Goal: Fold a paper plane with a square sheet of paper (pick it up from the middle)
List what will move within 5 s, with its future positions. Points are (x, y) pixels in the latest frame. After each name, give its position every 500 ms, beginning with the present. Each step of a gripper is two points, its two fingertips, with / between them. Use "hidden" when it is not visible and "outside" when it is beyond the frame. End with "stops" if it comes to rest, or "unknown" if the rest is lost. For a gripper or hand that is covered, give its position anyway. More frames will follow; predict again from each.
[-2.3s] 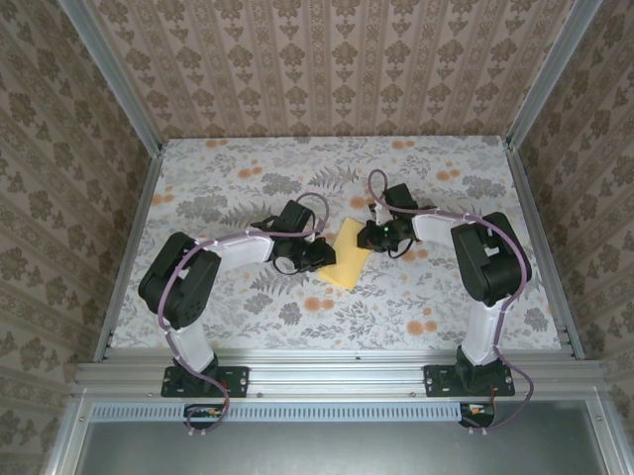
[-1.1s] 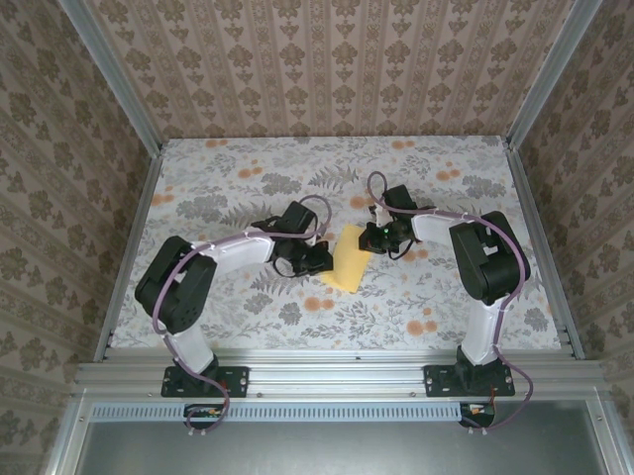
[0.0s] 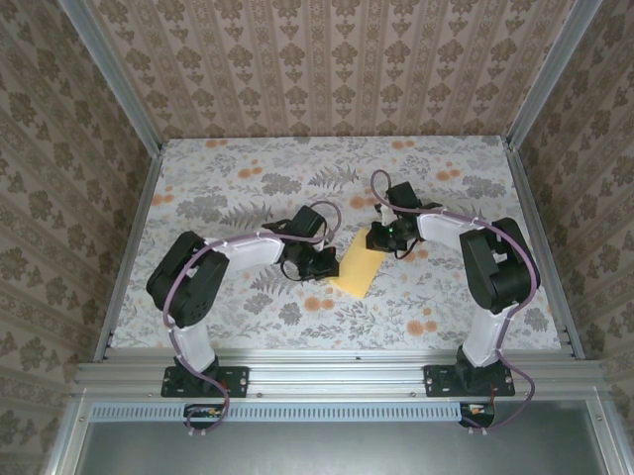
robot's left gripper: (336, 276)/(337, 276) (338, 282)/(338, 282) (348, 277)/(348, 277) (355, 275)/(355, 275) (358, 273)/(358, 273) (360, 271)/(360, 271) stops

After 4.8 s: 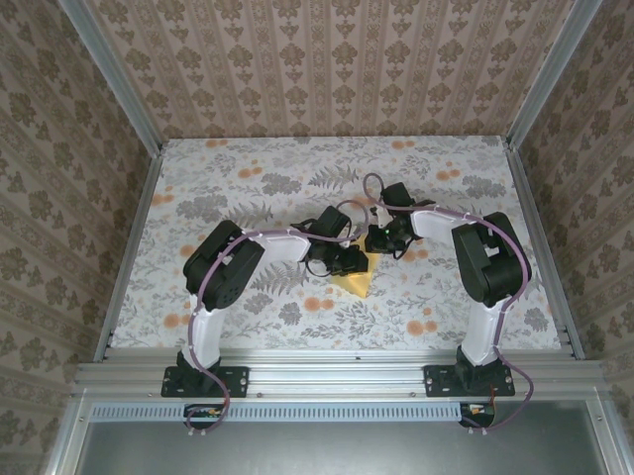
robot's left gripper: (362, 272)/(366, 271) (362, 272)/(364, 271) (362, 272)/(363, 271) (362, 272)/(364, 271) (362, 265)/(366, 264) (356, 265)/(359, 265) (352, 268)/(355, 268) stops
robot's right gripper: (368, 250)/(370, 250) (371, 247)/(373, 247) (369, 269)/(370, 269) (369, 273)/(369, 273) (370, 273)/(371, 273) (370, 273)/(371, 273) (370, 273)/(371, 273) (371, 273)/(373, 273) (355, 274)/(358, 275) (356, 290)/(358, 290) (358, 293)/(359, 294)

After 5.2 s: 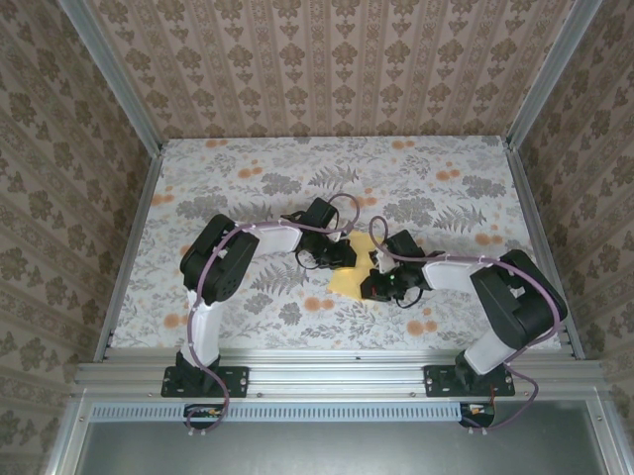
robot's left gripper: (352, 267)/(354, 267) (352, 267)/(354, 267) (352, 267)/(354, 267) (352, 267)/(354, 266) (352, 266)/(354, 265) (346, 253)/(348, 252) (341, 247)/(344, 247) (348, 266)/(354, 266) (347, 271)/(353, 271) (339, 266)/(347, 265) (332, 261)/(342, 260)
robot's right gripper: (359, 297)/(361, 297) (363, 306)/(364, 306) (348, 282)/(348, 282) (353, 289)/(354, 289) (355, 292)/(356, 292) (356, 293)/(357, 294) (358, 298)/(362, 299) (374, 274)/(382, 278) (366, 275)/(373, 278) (357, 282)/(363, 283) (348, 275)/(353, 278)

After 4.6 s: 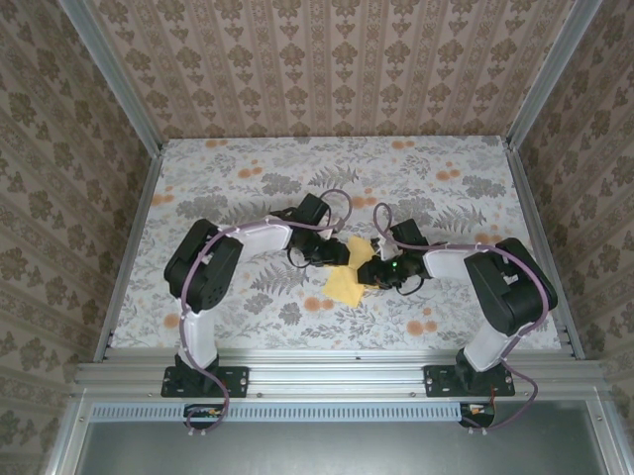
yellow paper sheet: (352, 271) (348, 270) (346, 265) (341, 252) (339, 242) (338, 232) (335, 236) (333, 241) (332, 246) (333, 250) (334, 251)
robot's left gripper: (338, 264)/(347, 264) (331, 262)/(341, 262) (318, 260)/(333, 258) (303, 262)/(319, 256) (301, 270)/(317, 260) (309, 273)/(321, 256) (313, 261)/(318, 252) (314, 254)/(315, 252) (314, 250)/(315, 249) stops
robot's right gripper: (355, 281)/(361, 283) (346, 278)/(351, 280) (345, 269)/(345, 270) (341, 253)/(342, 253) (339, 235)/(339, 236) (338, 229)/(339, 230) (341, 237)/(341, 238) (342, 241)/(342, 242) (339, 246)/(340, 246) (338, 250)/(347, 257) (338, 255)/(349, 271)

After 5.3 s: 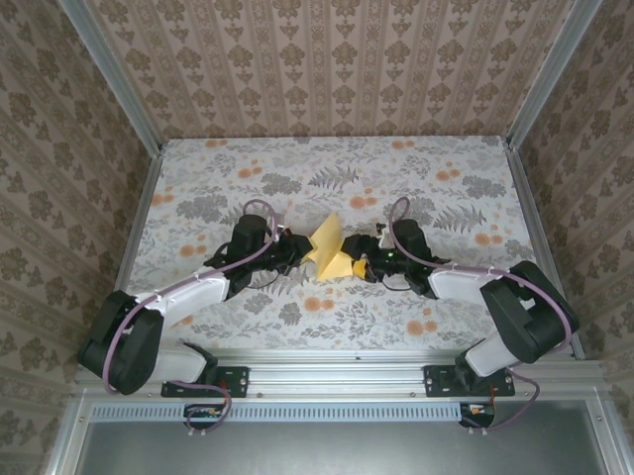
yellow paper sheet: (331, 250) (325, 248) (323, 250) (322, 251) (320, 252) (317, 255) (316, 253) (316, 253) (319, 250) stops
robot's left gripper: (314, 247)/(315, 247) (312, 250)/(314, 247) (311, 252)/(315, 247) (311, 261)/(319, 251) (308, 266)/(319, 253) (284, 254)/(301, 243) (307, 258)/(319, 245) (317, 244)/(321, 239) stops
robot's right gripper: (338, 249)/(347, 265) (331, 237)/(336, 245) (329, 245)/(331, 248) (326, 244)/(326, 245) (324, 242)/(324, 243) (324, 245)/(324, 245) (323, 241)/(323, 242) (322, 240)/(322, 241) (322, 241)/(322, 241) (325, 238)/(327, 246) (328, 245)/(335, 260)

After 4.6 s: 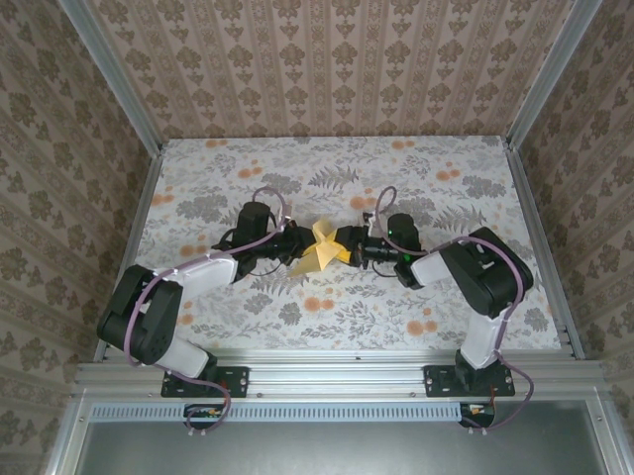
yellow paper sheet: (319, 249) (323, 247) (323, 243) (335, 238) (350, 233) (371, 235) (390, 258) (376, 265) stops
robot's left gripper: (318, 241)/(319, 241) (317, 240)/(318, 239) (317, 238)/(318, 237) (315, 242)/(317, 240) (309, 248)/(316, 239) (301, 239)/(315, 227) (291, 245)/(305, 231) (284, 252)/(297, 238) (291, 257)/(304, 245) (350, 251)/(361, 247) (362, 269)/(369, 269)
robot's right gripper: (328, 239)/(330, 249) (324, 250)/(332, 265) (320, 254)/(323, 264) (321, 253)/(322, 258) (327, 257)/(327, 258) (374, 257)/(375, 258) (395, 265)/(397, 265) (356, 275)/(362, 271) (362, 274)/(375, 271) (397, 280)/(413, 283) (401, 280)/(416, 286)

